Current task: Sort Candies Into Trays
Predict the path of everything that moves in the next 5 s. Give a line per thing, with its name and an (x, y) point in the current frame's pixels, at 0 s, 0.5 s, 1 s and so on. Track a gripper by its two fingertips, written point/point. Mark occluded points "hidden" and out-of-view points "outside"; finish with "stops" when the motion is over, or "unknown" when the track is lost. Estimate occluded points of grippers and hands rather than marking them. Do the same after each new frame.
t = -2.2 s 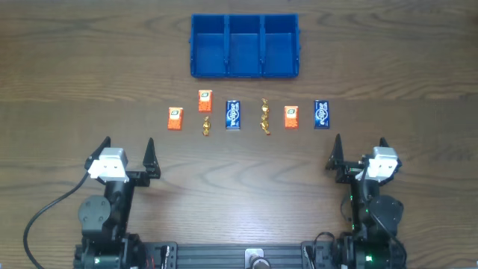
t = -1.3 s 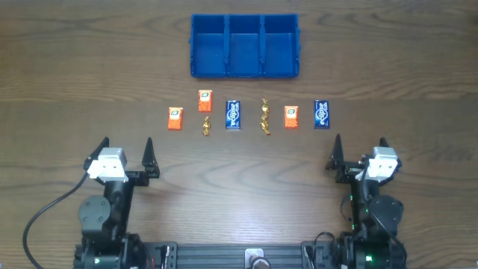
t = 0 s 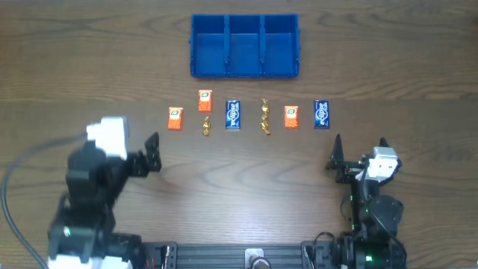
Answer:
robot's left gripper: (117, 128)/(158, 130) (141, 109)/(177, 109) (160, 114)/(192, 115) (163, 112)/(193, 113) (160, 114)/(188, 115) (164, 115)/(184, 116) (166, 115)/(183, 116) (170, 116)/(181, 116) (184, 77)/(195, 78) (198, 16)/(211, 16) (202, 40)/(214, 40)

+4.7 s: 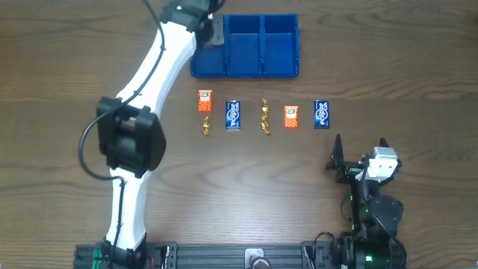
orange Tic Tac box: (205, 101) (205, 101) (205, 101) (205, 101) (205, 101) (205, 101) (205, 101) (205, 102) hidden hidden (207, 38)
robot's left gripper: (202, 32)/(213, 32) (201, 41)/(215, 41) (196, 38)/(220, 38) (190, 30)/(215, 30) (195, 82)/(217, 83) (199, 96)/(219, 96) (197, 95)/(215, 95) (203, 96)/(213, 96) (205, 89)/(217, 89) (197, 7)/(211, 7) (195, 31)/(207, 31)

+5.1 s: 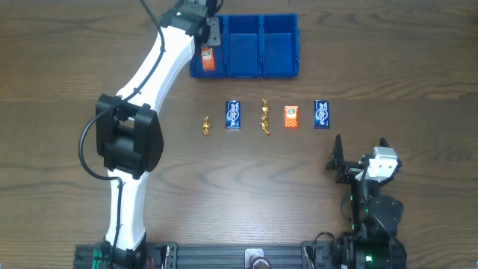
orange Tic Tac box: (207, 38) (208, 40) (209, 55) stops
orange Tic Tac box: (291, 117) (291, 117) (291, 117) (291, 117) (291, 117) (291, 117) (292, 117) (294, 118) (294, 118) (288, 110) (259, 83)
robot's left gripper: (197, 31)/(208, 31) (200, 32)/(213, 31) (190, 33)/(223, 33) (241, 50)/(278, 53) (279, 109)/(311, 113) (281, 113)/(309, 115) (284, 114)/(306, 116) (284, 113)/(302, 114) (287, 114)/(298, 114) (288, 97)/(300, 98) (216, 10)/(231, 8)

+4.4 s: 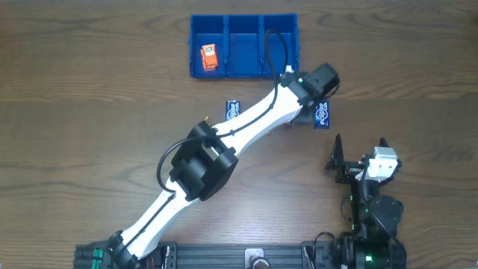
orange Tic Tac box: (294, 116) (264, 89) (235, 62) (212, 40) (210, 39) (208, 39) (209, 46) (211, 51) stops
robot's left gripper: (285, 109)/(296, 110) (237, 21)/(252, 20) (198, 18)/(212, 17) (207, 33)/(219, 33) (203, 32)/(215, 31) (203, 34)/(214, 33) (191, 34)/(223, 31) (191, 37)/(224, 35) outside (56, 64)/(111, 56) (84, 118)/(131, 117)

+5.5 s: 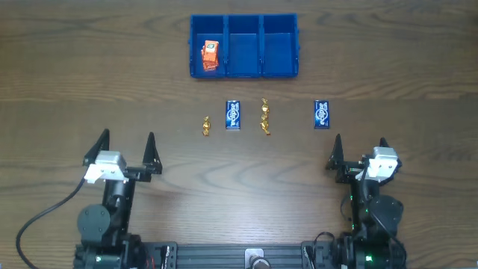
robot's left gripper: (107, 129)/(150, 133) (114, 136)/(154, 139) (109, 137)/(150, 138) stops
robot's right gripper: (339, 135)/(380, 138) (339, 135)/(380, 138) (339, 135)/(380, 138) (339, 135)/(380, 138) (344, 131)/(384, 135) (352, 99)/(397, 104) (323, 100)/(360, 104) (306, 115)/(339, 117) (306, 116)/(339, 117) (311, 117)/(334, 117) (314, 117)/(331, 117)

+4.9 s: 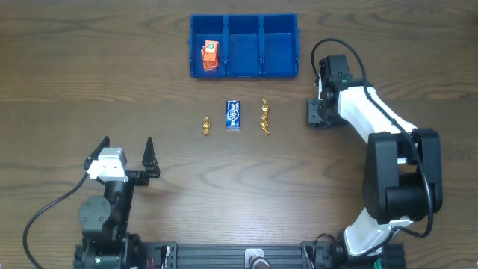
robot's right gripper: (314, 117)/(332, 117) (316, 117)/(329, 117) (317, 115)/(330, 115) (304, 60)/(319, 60) (246, 39)/(260, 40) (239, 45)/(253, 46) (241, 43)/(254, 43) (237, 39)/(257, 40) (238, 62)/(272, 64) (214, 96)/(249, 97) (219, 114)/(251, 115)

